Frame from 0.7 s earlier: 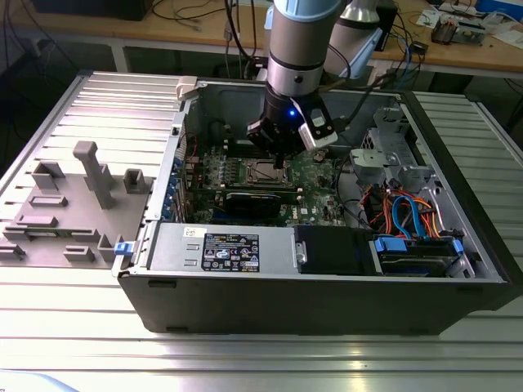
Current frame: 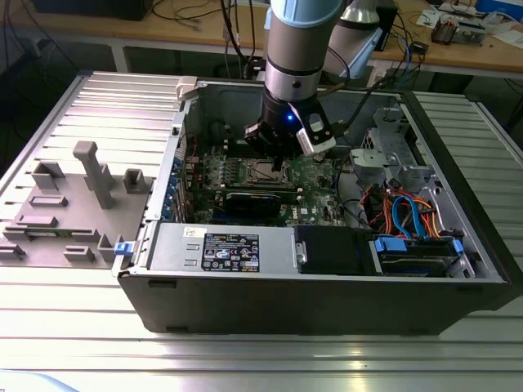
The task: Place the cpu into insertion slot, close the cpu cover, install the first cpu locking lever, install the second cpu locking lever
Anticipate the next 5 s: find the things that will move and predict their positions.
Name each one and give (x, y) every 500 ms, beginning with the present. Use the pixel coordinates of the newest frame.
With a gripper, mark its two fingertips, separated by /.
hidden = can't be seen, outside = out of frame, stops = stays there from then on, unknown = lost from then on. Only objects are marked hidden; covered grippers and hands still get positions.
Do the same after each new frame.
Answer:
gripper: (277, 168)/(277, 168) (277, 168)/(277, 168) (277, 168)/(276, 168) (277, 168)/(276, 168) (277, 169)/(276, 169) (276, 173)/(276, 173) (273, 174)/(273, 174) (265, 174)/(265, 174) (258, 175)/(257, 175) stops

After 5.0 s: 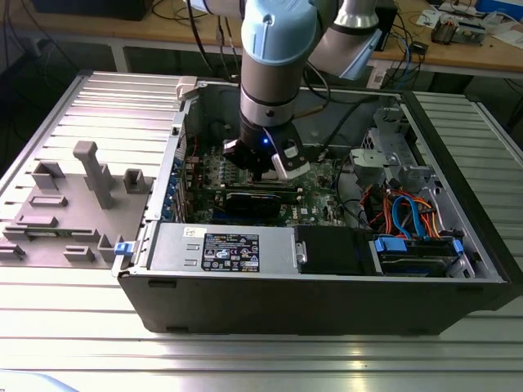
gripper: (257, 178)/(257, 178) (254, 180)/(254, 180) (249, 182)/(249, 182) (249, 182)/(249, 182) (249, 184)/(249, 184) (249, 183)/(248, 183) (247, 184)/(247, 184) (246, 184)/(246, 184) (245, 184)/(245, 184) (243, 183)/(243, 183) (241, 182)/(241, 182)

